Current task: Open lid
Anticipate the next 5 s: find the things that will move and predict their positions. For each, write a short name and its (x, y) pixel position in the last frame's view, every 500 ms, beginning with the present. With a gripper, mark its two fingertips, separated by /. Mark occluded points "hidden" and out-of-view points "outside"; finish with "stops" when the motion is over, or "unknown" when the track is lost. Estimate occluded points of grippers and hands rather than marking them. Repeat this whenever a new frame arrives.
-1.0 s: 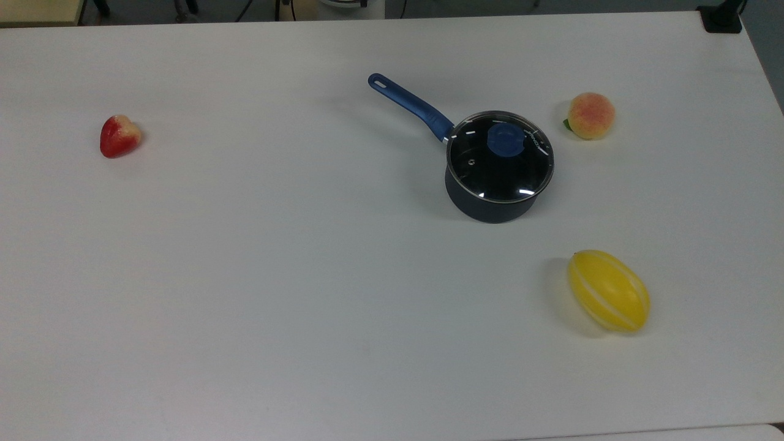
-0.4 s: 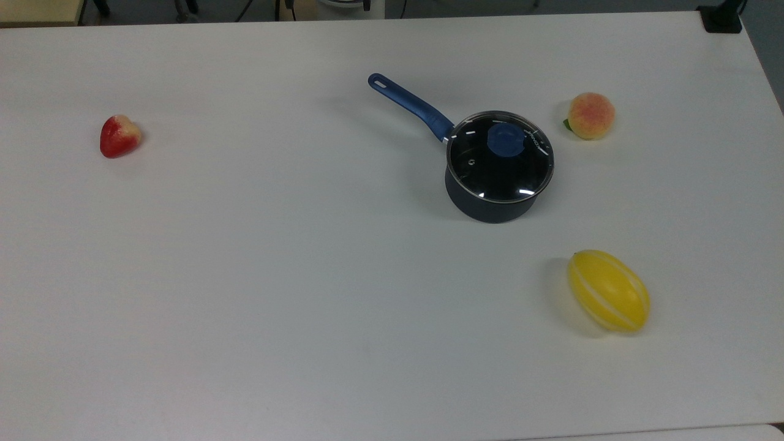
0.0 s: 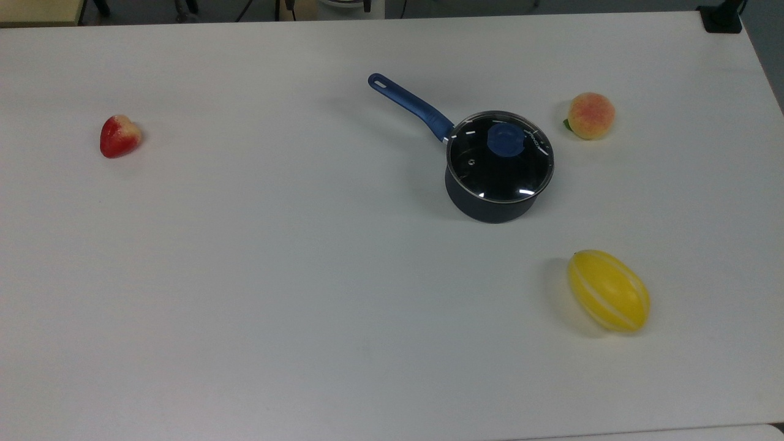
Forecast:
glass lid with blue knob: (500, 157) (500, 157) (500, 157) (500, 157) (500, 157) (500, 157) (500, 157) (499, 158) (499, 157) (502, 145) (469, 80)
black two-finger robot gripper: (290, 10)/(368, 12) (343, 12)/(419, 17) (404, 41)/(477, 50) (438, 91)/(507, 97) (461, 120)/(525, 126) (469, 136)/(532, 141) (477, 144)/(532, 148) (485, 147)/(524, 151) (485, 146)/(524, 150) (488, 130)/(529, 133) (462, 76)/(507, 77)

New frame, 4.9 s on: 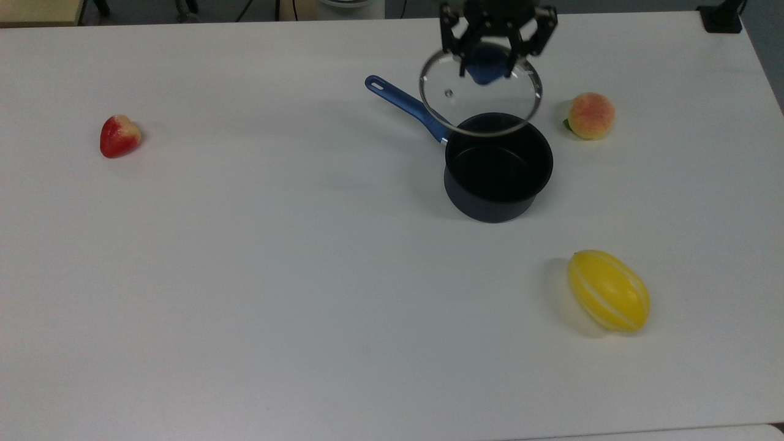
glass lid with blue knob: (480, 89) (388, 15) (313, 4) (284, 38) (288, 86) (296, 110) (303, 118) stops
black two-finger robot gripper: (462, 76)/(507, 77) outside outside (263, 30)/(303, 23) (270, 80)/(306, 73) (279, 105)/(315, 98) (283, 111)/(321, 103) (266, 99)/(321, 87) (234, 61)/(299, 53) (232, 10)/(303, 7) outside

